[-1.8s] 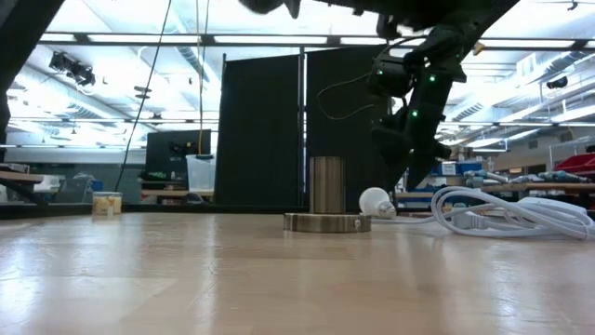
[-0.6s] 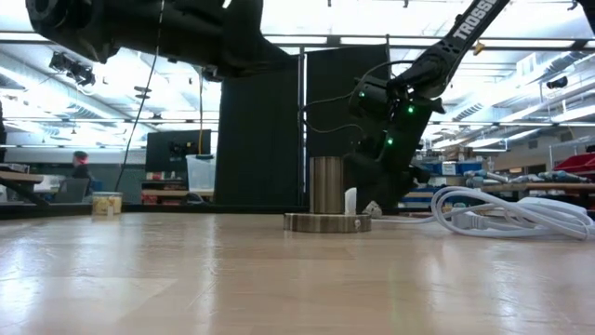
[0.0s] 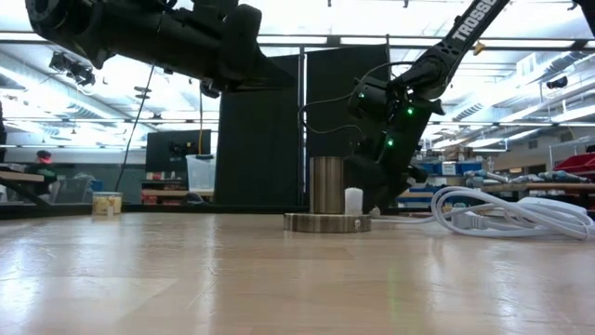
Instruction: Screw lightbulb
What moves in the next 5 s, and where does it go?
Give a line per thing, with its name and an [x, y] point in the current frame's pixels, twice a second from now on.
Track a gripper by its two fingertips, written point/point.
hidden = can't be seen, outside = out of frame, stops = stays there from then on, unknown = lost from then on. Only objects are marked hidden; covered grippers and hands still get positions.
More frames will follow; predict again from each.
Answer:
white light bulb: [354, 204] [324, 204] [316, 202] [286, 202] [293, 202] [324, 202] [363, 203] [394, 204] [397, 203] [376, 202] [380, 202]
robot's left gripper: [287, 90]/[293, 88] [268, 107]/[271, 100] [257, 174]/[261, 167] [263, 158]/[268, 153] [254, 160]/[261, 156] [260, 148]/[267, 144] [249, 108]/[254, 103] [226, 60]/[228, 51] [196, 101]/[194, 97] [163, 153]/[159, 151] [143, 178]/[142, 178]
robot's right gripper: [364, 213]/[376, 212] [353, 183]/[356, 184] [348, 199]/[350, 197] [337, 219]/[332, 209] [325, 194]/[329, 188] [323, 184]/[334, 186] [372, 128]/[378, 139] [429, 61]/[424, 87] [458, 77]/[440, 103] [463, 91]/[444, 116] [462, 88]/[442, 112]

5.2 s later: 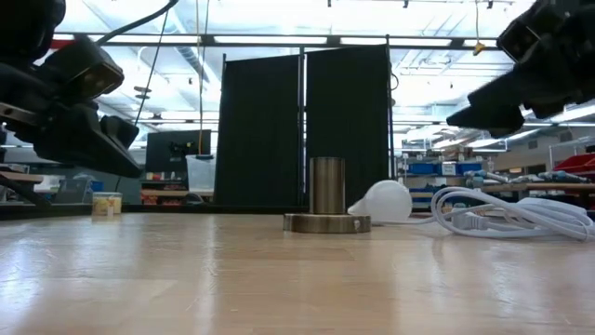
white light bulb: [382, 202] [397, 203] [399, 203] [395, 203] [382, 202] [377, 202] [388, 202] [397, 203] [398, 203] [390, 202] [381, 202]
robot's left gripper: [142, 179]/[141, 179] [146, 167]/[146, 167] [132, 169]/[132, 169] [125, 145]/[125, 145] [124, 116]/[123, 115] [131, 118]/[130, 118] [137, 121]/[137, 121] [148, 128]/[147, 127] [152, 107]/[152, 107] stops
robot's right gripper: [466, 99]/[445, 120] [502, 188]/[476, 188] [508, 192]/[480, 191] [500, 141]/[474, 153] [497, 83]/[471, 110] [501, 46]/[474, 81] [501, 46]/[474, 81] [501, 41]/[474, 78] stops

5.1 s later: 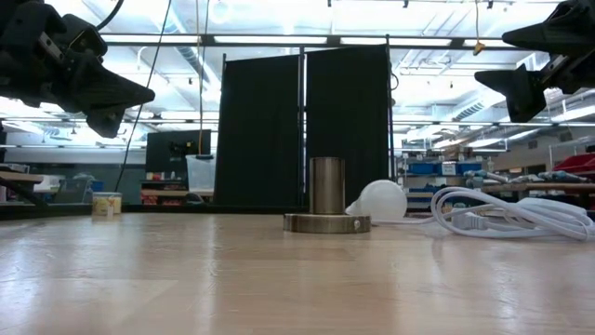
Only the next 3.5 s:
white light bulb: [379, 202] [387, 202] [394, 202] [398, 203] [394, 203] [384, 202] [381, 202] [389, 202]

